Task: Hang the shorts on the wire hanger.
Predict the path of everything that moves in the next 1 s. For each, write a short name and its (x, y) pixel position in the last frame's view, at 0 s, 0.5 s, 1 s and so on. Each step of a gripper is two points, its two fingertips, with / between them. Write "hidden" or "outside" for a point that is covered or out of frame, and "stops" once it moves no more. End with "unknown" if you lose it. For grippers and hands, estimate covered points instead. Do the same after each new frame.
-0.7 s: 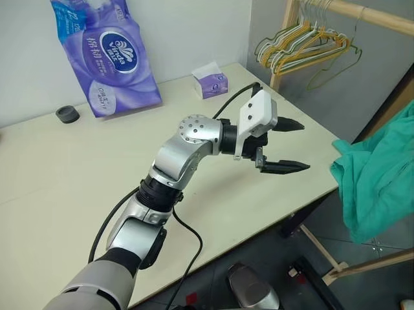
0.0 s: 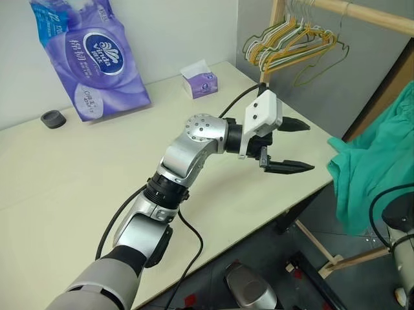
left gripper: (310, 128)/(314, 167) (281, 128)/(290, 162) (210, 127)/(229, 147)

